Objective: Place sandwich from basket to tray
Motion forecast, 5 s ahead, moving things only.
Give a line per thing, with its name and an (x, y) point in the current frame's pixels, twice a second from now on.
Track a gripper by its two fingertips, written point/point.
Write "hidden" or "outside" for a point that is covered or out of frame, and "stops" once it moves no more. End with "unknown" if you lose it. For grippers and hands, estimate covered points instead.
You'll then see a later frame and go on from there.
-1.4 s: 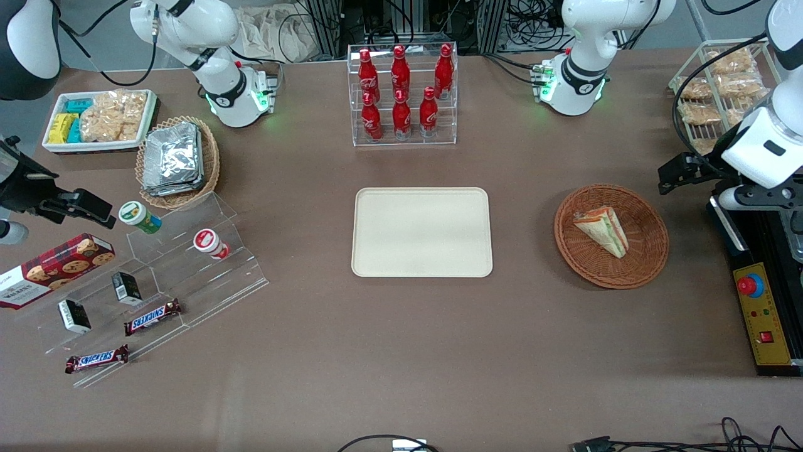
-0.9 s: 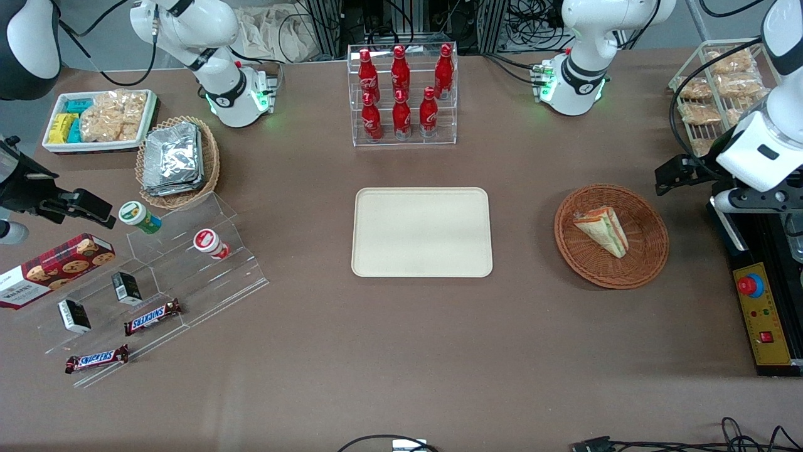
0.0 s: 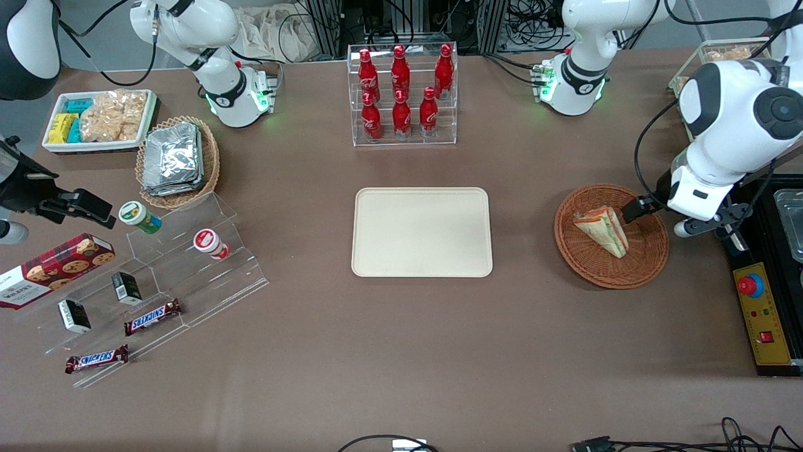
triangular sandwich: (604, 231) (604, 231) (604, 231) (604, 231) (604, 231) (607, 232) (615, 230) (595, 230) (556, 230) (518, 227) (487, 227)
gripper: (627, 220)/(664, 208) (616, 226)/(645, 208) (602, 231)/(627, 212) (593, 231)/(617, 213) (592, 232)/(612, 216) (598, 230)/(607, 223) (611, 223)/(621, 217) (590, 222)/(598, 219) (542, 213)/(549, 212) (507, 203)/(514, 203) (482, 207)/(489, 208)

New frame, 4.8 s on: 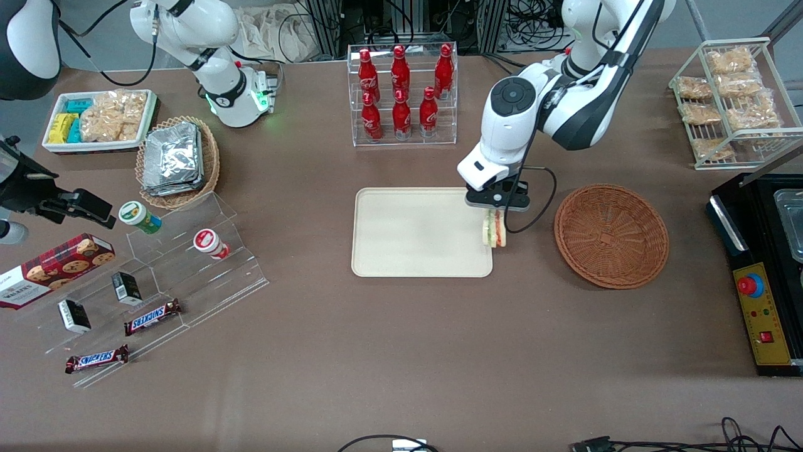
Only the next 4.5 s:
triangular sandwich: (494, 226) (474, 228) (463, 229) stops
gripper: (489, 206)/(496, 207) (470, 210)/(477, 211) (461, 216)/(467, 217) (457, 220)/(464, 222) (449, 223)/(473, 226) (456, 243)/(493, 239) (510, 271)/(550, 258) (549, 271)/(590, 258) (613, 250)/(659, 242) (657, 200)/(709, 198)

